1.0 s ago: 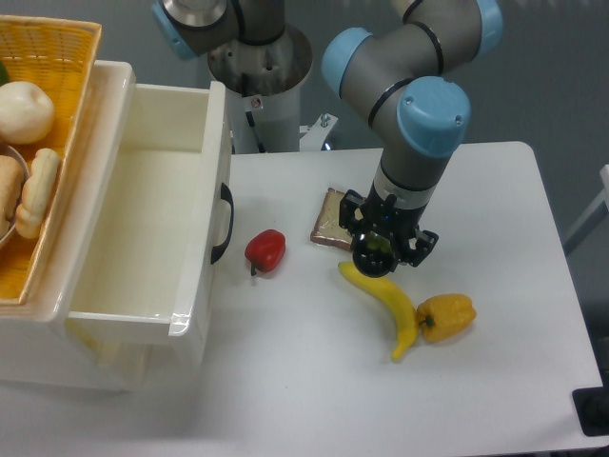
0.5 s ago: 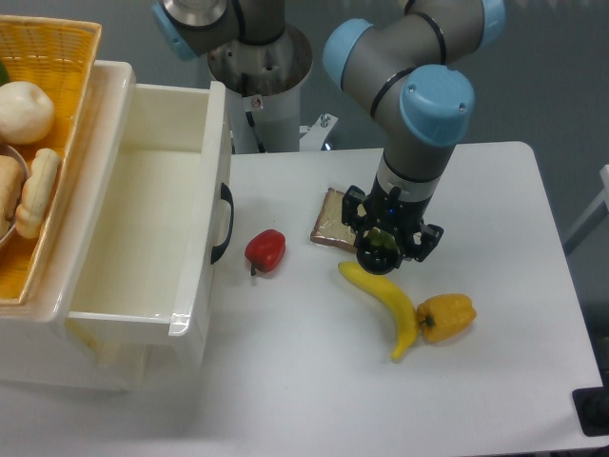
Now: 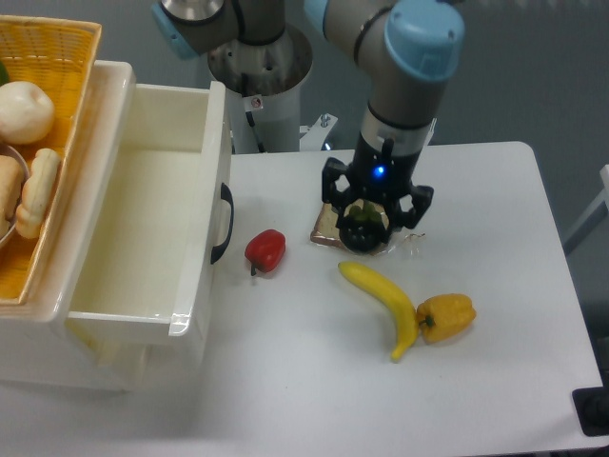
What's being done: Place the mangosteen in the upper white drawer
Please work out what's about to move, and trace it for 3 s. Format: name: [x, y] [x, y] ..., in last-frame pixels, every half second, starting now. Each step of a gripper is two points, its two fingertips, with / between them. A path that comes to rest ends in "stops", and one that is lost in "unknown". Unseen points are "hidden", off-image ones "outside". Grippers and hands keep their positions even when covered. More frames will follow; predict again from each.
dark round mangosteen: [363, 228] [304, 195] [226, 189] [174, 204] [120, 206] [133, 208] [128, 208]
gripper: [379, 238]/[351, 229] [325, 199]/[294, 191] [222, 184]/[191, 172] [197, 186]/[152, 166] [204, 187]/[141, 158] [240, 187]/[176, 165] [320, 186]/[259, 173]

